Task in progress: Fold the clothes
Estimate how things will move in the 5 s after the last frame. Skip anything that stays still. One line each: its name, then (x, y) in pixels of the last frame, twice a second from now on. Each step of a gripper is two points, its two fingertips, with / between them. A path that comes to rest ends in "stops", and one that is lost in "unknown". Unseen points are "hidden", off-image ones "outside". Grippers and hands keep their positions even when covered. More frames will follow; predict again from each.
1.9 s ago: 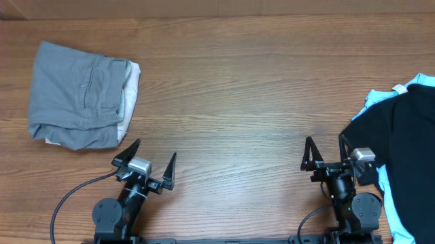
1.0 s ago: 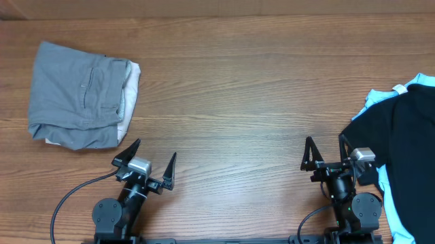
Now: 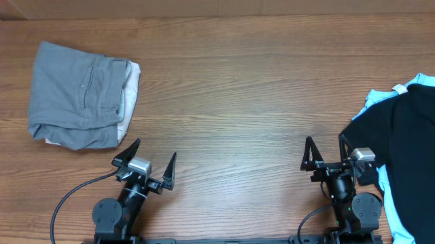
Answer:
black t-shirt: (408, 156) (408, 156) (408, 156) (408, 156) (408, 156) (408, 156) (407, 155) (402, 153) (384, 154) (380, 151) (381, 150)
light blue printed t-shirt: (408, 156) (408, 156) (408, 156) (408, 156) (408, 156) (408, 156) (407, 156) (403, 156) (386, 155) (380, 153) (379, 153)
robot's left gripper: (140, 140)/(174, 152) (149, 142)/(181, 157) (138, 134)/(174, 149) (133, 98)/(170, 105) (141, 104)/(175, 107) (141, 97)/(175, 101) (142, 93)/(175, 98) stops
robot's right gripper: (309, 138)/(342, 137) (295, 145)/(325, 135) (295, 146)/(322, 132) (299, 108)/(332, 113) (331, 102)/(360, 121) (342, 116)/(363, 131) (351, 134)/(353, 136) (363, 113)/(363, 113) (337, 96)/(347, 100) (376, 86)/(392, 98) (406, 124)/(406, 125)

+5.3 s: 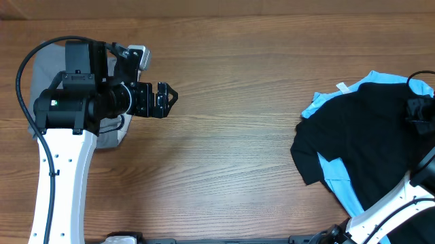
black t-shirt: (381, 150) (400, 150) (400, 150) (400, 150) (400, 150) (400, 150) (400, 150) (400, 148) (346, 145) (301, 159) (292, 161)
light blue printed t-shirt: (379, 153) (396, 156) (396, 156) (396, 156) (396, 156) (396, 156) (396, 156) (395, 156) (392, 154) stops
robot's left gripper: (142, 91)/(175, 95) (142, 91)/(175, 92) (142, 91)/(175, 92) (142, 91)/(175, 92) (139, 91)/(173, 92) (138, 89)/(172, 90) (137, 88)/(171, 90) (119, 82)/(155, 81) (89, 63)/(131, 60) (82, 65)/(125, 61) (166, 77)/(192, 82)
robot's right gripper: (411, 123)/(411, 123) outside outside (384, 71)/(392, 83) (355, 100)/(373, 115) (352, 116)/(359, 122) (373, 114)/(373, 114) (362, 81)/(362, 81) (236, 94)/(236, 94) (175, 153)/(194, 144) (273, 94)/(291, 102)

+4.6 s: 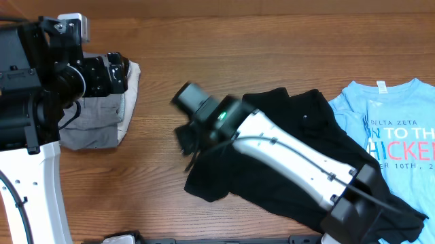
black t-shirt: (292, 161) (292, 161) (292, 161) (285, 161) (257, 157) (223, 150) stops
robot's left gripper: (86, 67)/(129, 63) (181, 83)/(212, 91) (218, 111)/(237, 119) (236, 123)/(239, 124) (170, 121)/(170, 121) (151, 119)/(162, 120) (143, 97)/(165, 99) stops
robot's right gripper: (188, 141)/(209, 134) (287, 93)/(304, 102) (302, 94)/(320, 105) (302, 94)/(320, 105) (305, 96)/(326, 107) (296, 90)/(317, 100) (227, 108)/(249, 106) (229, 118)/(244, 117) (227, 114)/(243, 114) (238, 109)/(238, 109) (279, 62)/(281, 63)

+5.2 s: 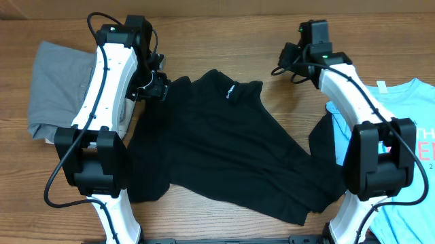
black t-shirt: (223, 149) (223, 149) (223, 149) (223, 149) (224, 146) (224, 146) (224, 146) (226, 144) (226, 140) (220, 135) (214, 130)
robot's left gripper: (142, 100)/(165, 102) (141, 98)/(166, 101) (141, 99)/(166, 101) (141, 98)/(166, 100) (141, 98)/(166, 101) (173, 72)/(174, 72) (213, 81)/(213, 81) (214, 82)/(214, 82) (183, 57)/(183, 57) (151, 57)/(151, 57) (150, 47)/(157, 47)
robot's right gripper: (285, 58)/(291, 60) (231, 92)/(245, 93) (233, 99)/(245, 99) (231, 88)/(231, 88) (264, 40)/(276, 46) (285, 63)/(296, 67) (300, 73)/(314, 77) (303, 81)/(315, 84) (303, 90)/(315, 93) (301, 101)/(315, 107) (294, 123)/(308, 128)

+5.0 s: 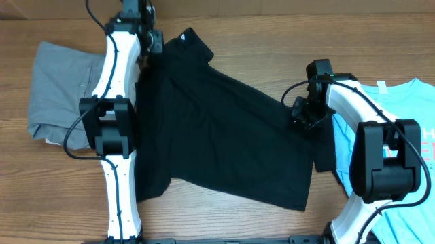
black t-shirt: (213, 130) (215, 128) (221, 124) stops
folded grey shorts on white garment: (81, 97) (81, 97) (81, 97) (81, 97) (81, 97) (81, 97) (80, 97) (73, 96) (69, 96) stops
robot's left gripper: (149, 45)/(156, 45) (140, 19)/(153, 18) outside (96, 7)/(127, 9) (64, 40)/(97, 39) (104, 83)/(104, 83) (115, 104)/(115, 104) (103, 101)/(104, 101) (84, 87)/(100, 79) (65, 56)/(93, 47) (95, 136)/(122, 124)
robot's right gripper: (294, 123)/(308, 128) (308, 108)/(308, 108) (322, 72)/(322, 73) (331, 69)/(350, 79) (355, 72)/(373, 83) (333, 108)/(333, 108) (330, 116)/(331, 116) (330, 118)/(330, 118) (326, 115)/(335, 120) (320, 116)/(340, 126) (322, 117)/(346, 129)

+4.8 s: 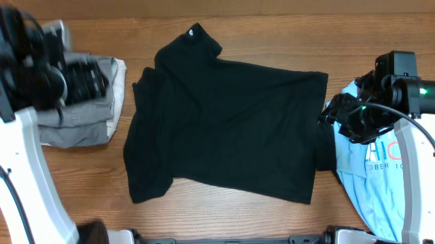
robot's left gripper: (76, 94)/(108, 84) (113, 169)/(141, 154) (125, 180)/(140, 171) (145, 198)/(145, 198) (142, 195)/(142, 195) (137, 199)/(145, 193) (131, 182)/(140, 176) (139, 184)/(152, 177) (148, 218)/(160, 208) (151, 214)/(159, 207) (150, 212)/(156, 207)
robot's right gripper: (320, 121)/(341, 132) (320, 126)/(341, 137) (305, 149)/(322, 159) (304, 143)/(321, 153) (305, 171)/(328, 188) (300, 192)/(313, 206) (304, 200)/(306, 202) (306, 195)/(306, 195) stops

